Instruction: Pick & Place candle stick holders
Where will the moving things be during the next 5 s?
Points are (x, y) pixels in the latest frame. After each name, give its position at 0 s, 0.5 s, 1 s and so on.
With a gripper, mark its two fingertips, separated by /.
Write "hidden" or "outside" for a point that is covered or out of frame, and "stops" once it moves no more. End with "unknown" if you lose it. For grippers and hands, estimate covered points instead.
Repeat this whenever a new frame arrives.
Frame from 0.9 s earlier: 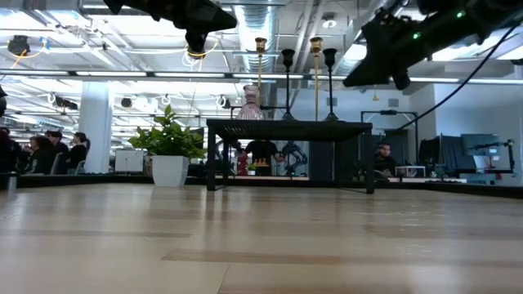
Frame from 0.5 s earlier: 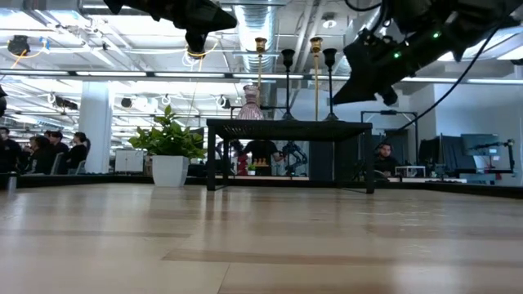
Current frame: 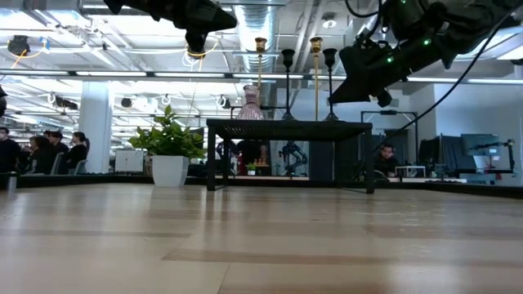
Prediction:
robot's left gripper: (234, 24)/(234, 23) (234, 24)/(234, 23) (226, 6)/(226, 6) outside outside outside outside outside (136, 21)/(135, 20) (137, 43)/(137, 43) (138, 43)/(137, 43)
robot's right gripper: (329, 100)/(329, 100) (329, 100)/(329, 100) (333, 55)/(333, 55) (373, 10)/(373, 10) outside outside outside outside outside outside (431, 11)/(431, 11)

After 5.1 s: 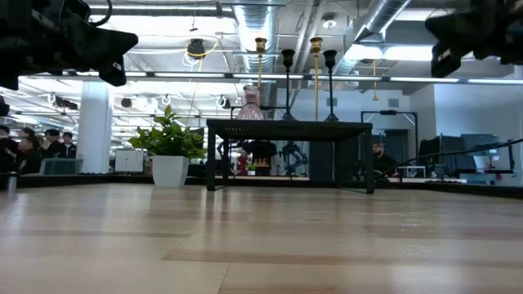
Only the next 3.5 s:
robot's left gripper: (138, 43)/(137, 43) (138, 43)/(138, 43) (140, 52)/(140, 52) (144, 60)/(143, 60) (147, 81)/(147, 80) (147, 103)/(147, 102) (147, 109)/(146, 109) (148, 107)/(147, 107)
robot's right gripper: (426, 24)/(426, 24) (413, 54)/(413, 54) (414, 70)/(414, 70) stops

